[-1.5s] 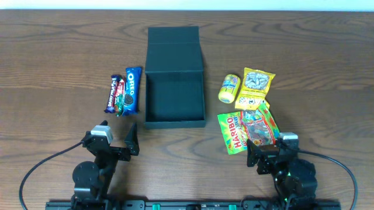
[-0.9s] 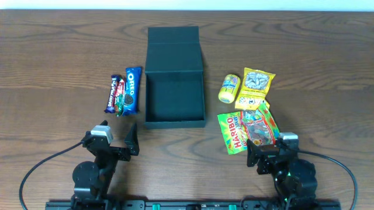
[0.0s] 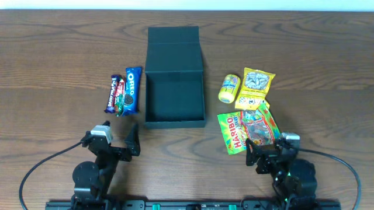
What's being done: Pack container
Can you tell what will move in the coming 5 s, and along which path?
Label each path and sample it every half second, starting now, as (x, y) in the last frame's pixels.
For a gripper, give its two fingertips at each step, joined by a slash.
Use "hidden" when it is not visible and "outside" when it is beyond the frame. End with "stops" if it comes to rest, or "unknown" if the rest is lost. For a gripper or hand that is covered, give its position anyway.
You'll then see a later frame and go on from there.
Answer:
green Haribo candy bag: (248, 129) (248, 129) (248, 129) (249, 129) (252, 131) (246, 122) (195, 115) (174, 111) (173, 108) (172, 105) (172, 105)
robot's left gripper: (109, 121)/(136, 126) (125, 123)/(146, 130) (131, 127)/(151, 133) (132, 127)/(152, 134) (132, 127)/(152, 134) (132, 127)/(152, 134) (110, 123)/(136, 127) (109, 126)/(136, 129) (109, 125)/(135, 129) (108, 126)/(135, 129) (105, 121)/(133, 123)
robot's right gripper: (248, 140)/(274, 140) (243, 132)/(259, 134) (244, 121)/(270, 128) (238, 126)/(260, 129) (248, 126)/(249, 126) (243, 120)/(243, 120) (191, 94)/(191, 94) (165, 98)/(169, 97) (172, 114)/(172, 114) (169, 117)/(169, 117) (195, 74)/(195, 74)

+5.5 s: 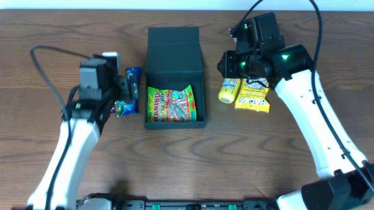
blue Oreo pack: (131, 91) (131, 91) (132, 91) (134, 91) (133, 89) (136, 68) (157, 51) (180, 72) (176, 82) (175, 85) (175, 85)
robot's left gripper: (109, 76)/(137, 78) (116, 83)/(142, 85) (126, 88)/(143, 90) (125, 89)/(140, 91) (128, 92)/(140, 94) (125, 62)/(134, 66) (152, 59)/(157, 69) (173, 73)/(173, 83) (173, 66)/(171, 91) (157, 45)/(176, 64) (119, 49)/(120, 49)
robot's right gripper: (219, 66)/(227, 66) (238, 68)/(246, 69) (259, 47)/(269, 47) (260, 46)/(270, 46) (259, 45)/(270, 46) (259, 43)/(270, 44) (264, 38)/(275, 39) (268, 33)/(281, 35) (266, 33)/(283, 35) (269, 39)/(279, 40) (254, 63)/(263, 65)

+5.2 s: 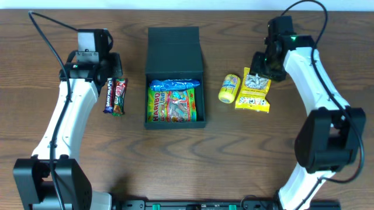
yellow Hacks candy bag: (255, 90) (256, 90) (259, 87) (221, 75) (175, 82) (163, 93) (163, 98) (162, 101) stops
robot's right gripper: (252, 71)/(266, 75) (255, 87)/(268, 92) (260, 88)/(263, 89) (227, 62)/(227, 62) (173, 83)/(173, 83) (159, 96)/(159, 96) (155, 100)/(163, 100) (169, 90)/(169, 90) (167, 95)/(167, 95) (168, 96)/(168, 96) (231, 60)/(231, 60)

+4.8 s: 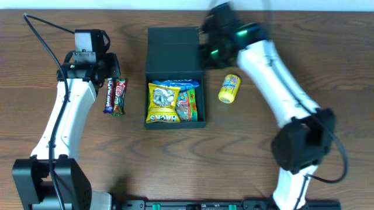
yellow Mentos bottle: (229, 89) (229, 89) (229, 89) (230, 88) (228, 85) (214, 82) (192, 84) (192, 93) (192, 102) (192, 105) (192, 105)
robot's left gripper: (107, 62)/(107, 62) (107, 68)/(108, 68) (107, 67)/(108, 67) (107, 67)/(108, 67) (107, 67)/(108, 67) (107, 67)/(108, 67) (107, 67)/(108, 67) (107, 67)/(108, 67) (106, 71)/(107, 71) (122, 88)/(123, 88) (119, 91)/(132, 94)
robot's right gripper: (202, 63)/(202, 63) (238, 63)/(254, 69) (224, 84)/(241, 92) (221, 90)/(237, 97) (221, 88)/(234, 91) (212, 71)/(227, 72) (177, 102)/(191, 101) (171, 108)/(192, 106) (193, 84)/(215, 86) (204, 78)/(227, 79) (212, 74)/(236, 77)

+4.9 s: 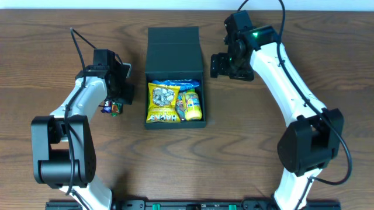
red and green KitKat bar: (119, 97) (119, 97) (119, 98) (120, 98) (119, 98) (123, 84) (151, 67) (181, 73) (175, 80) (171, 84) (171, 84)
robot's left gripper: (119, 91)/(133, 95) (114, 85)/(124, 87) (117, 92)/(126, 94) (116, 94)/(125, 95) (118, 94)/(124, 95) (118, 86)/(121, 86) (164, 60)/(167, 60) (187, 72)/(189, 74) (179, 76)/(178, 79) (173, 59)/(173, 86) (117, 47)/(138, 65)
robot's right gripper: (212, 74)/(236, 77) (212, 72)/(235, 75) (211, 72)/(235, 75) (211, 71)/(235, 74) (211, 71)/(235, 74) (221, 68)/(245, 71) (242, 63)/(266, 70) (254, 62)/(279, 72) stops

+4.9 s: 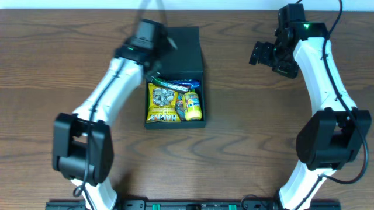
yellow Mentos bottle: (192, 105) (192, 105) (192, 105) (192, 105) (192, 105) (192, 105) (192, 105) (189, 106) (180, 106) (185, 106) (189, 106)
purple Dairy Milk bar: hidden (109, 94) (109, 94) (109, 94) (109, 94) (108, 94) (98, 61) (98, 55) (102, 57) (142, 60) (185, 71)
robot's left gripper: (138, 43)/(153, 66) (88, 67)/(114, 74) (101, 87)/(119, 91) (106, 91)/(114, 93) (107, 92)/(113, 94) (108, 92)/(111, 93) (98, 60)/(101, 61) (98, 54)/(101, 54) (103, 56)/(105, 56) (136, 59)/(139, 60) (186, 74)/(188, 74)
robot's right gripper: (253, 62)/(280, 72) (253, 62)/(280, 72) (253, 60)/(279, 70) (253, 60)/(279, 71) (253, 61)/(279, 71) (240, 76)/(240, 76) (205, 96)/(205, 96) (199, 112)/(199, 112) (189, 110)/(189, 110) (188, 105)/(188, 105) (250, 57)/(250, 57)

